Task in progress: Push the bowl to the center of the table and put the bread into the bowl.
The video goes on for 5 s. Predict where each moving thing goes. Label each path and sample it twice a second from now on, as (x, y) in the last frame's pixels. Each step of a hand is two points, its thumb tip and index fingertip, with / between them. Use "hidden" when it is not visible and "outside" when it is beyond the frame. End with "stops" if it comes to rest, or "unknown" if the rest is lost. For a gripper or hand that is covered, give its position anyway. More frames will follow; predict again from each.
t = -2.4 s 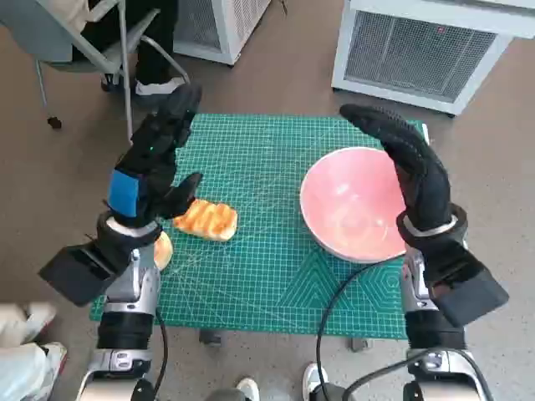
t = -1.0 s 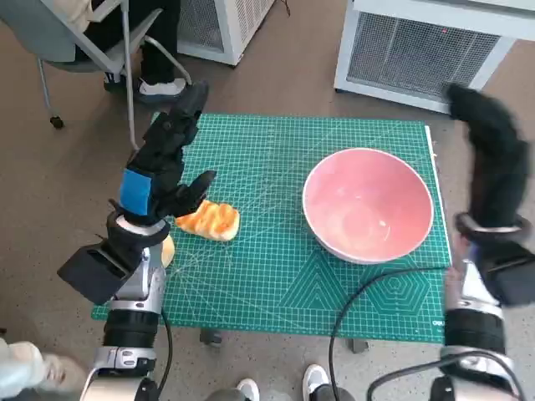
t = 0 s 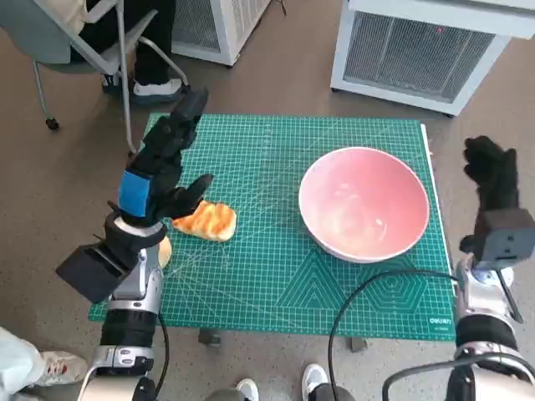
pink bowl: (364, 205) (364, 205) (356, 200) (338, 197) (317, 200) (304, 201) stops
hand on the left: (210, 176)/(205, 91) (203, 177)/(197, 90) (197, 180)/(189, 92) (188, 182)/(180, 95) (182, 186)/(174, 99) (178, 189)/(167, 105) (166, 197)/(161, 120) (170, 209)/(176, 139) (185, 220)/(203, 159) (189, 226)/(210, 168) (192, 230)/(206, 180)
hand on the right: (511, 150)/(480, 138) (477, 161)/(448, 155) (445, 159)/(417, 158) (421, 154)/(390, 154) (400, 145)/(369, 145) (385, 140)/(354, 142) (419, 106)/(373, 90) (417, 117)/(365, 78) (407, 139)/(356, 91) (409, 143)/(357, 96) (410, 145)/(358, 99)

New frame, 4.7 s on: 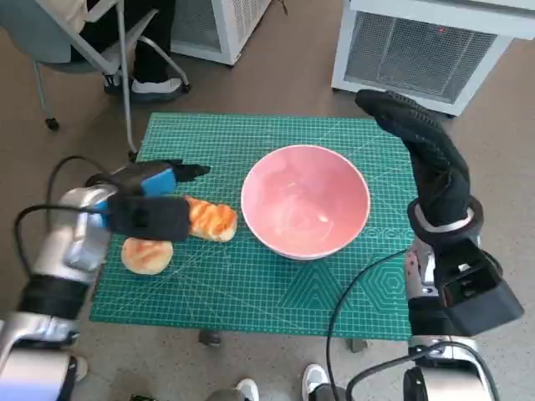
long ridged bread: (205, 219) (205, 219) (206, 220) (205, 208) (194, 173) (184, 137) (225, 153) (266, 170) (294, 186) (300, 200) (298, 211)
hand on the left: (187, 227)/(209, 170) (195, 231)/(207, 182) (200, 235)/(212, 187) (196, 223)/(213, 175) (184, 190)/(203, 142) (171, 158)/(193, 109) (208, 170)/(235, 128) (244, 182)/(276, 147) (266, 190)/(304, 152) (248, 195)/(289, 138) (198, 210)/(233, 136)
hand on the right: (410, 144)/(357, 96) (410, 145)/(359, 98) (410, 146)/(360, 98) (411, 147)/(360, 100) (412, 148)/(361, 100) (413, 149)/(362, 101) (416, 149)/(366, 101) (419, 150)/(370, 101) (421, 151)/(373, 102) (420, 153)/(372, 104) (416, 154)/(368, 105)

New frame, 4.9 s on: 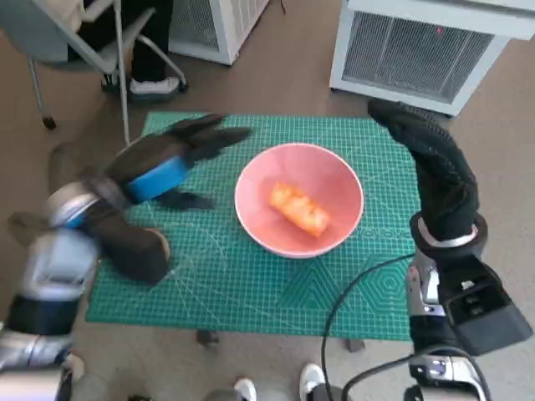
long ridged bread: (299, 209) (295, 220) stops
round bread bun: (147, 251) (147, 251) (147, 251) (147, 251) (149, 247) (152, 240) (153, 236) (155, 219) (185, 160) (246, 141) (276, 157)
hand on the left: (212, 204)/(250, 131) (143, 235)/(166, 155) (127, 271)/(147, 195) (132, 282)/(151, 214) (144, 273)/(159, 217) (152, 264)/(164, 214) (152, 258)/(166, 216) (149, 240)/(170, 198) (176, 183)/(200, 135) (235, 161)/(267, 116) (261, 177)/(302, 132)

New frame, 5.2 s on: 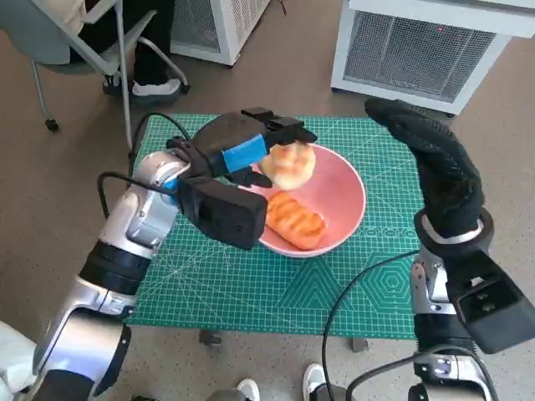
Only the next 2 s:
round bread bun: (288, 164) (299, 173) (310, 182) (321, 191) (321, 191)
hand on the left: (271, 184)/(316, 139) (266, 174)/(297, 119) (261, 164)/(278, 99) (256, 154)/(258, 79) (247, 162)/(242, 86)
hand on the right: (415, 153)/(366, 104) (417, 150)/(368, 101) (419, 148)/(371, 97) (420, 145)/(373, 93) (413, 130)/(366, 78)

